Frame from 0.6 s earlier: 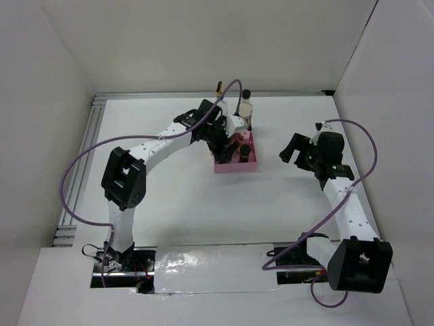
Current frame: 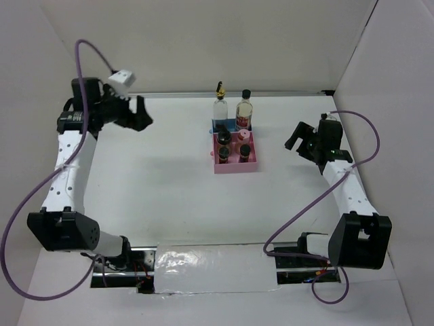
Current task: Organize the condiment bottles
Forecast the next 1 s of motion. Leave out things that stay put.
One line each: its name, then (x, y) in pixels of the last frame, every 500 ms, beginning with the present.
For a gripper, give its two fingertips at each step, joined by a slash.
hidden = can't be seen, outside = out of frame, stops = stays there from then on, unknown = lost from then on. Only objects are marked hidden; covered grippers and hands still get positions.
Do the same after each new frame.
robot's left gripper: (134, 113)/(154, 121) (119, 160)/(139, 162) (133, 170)/(150, 175)

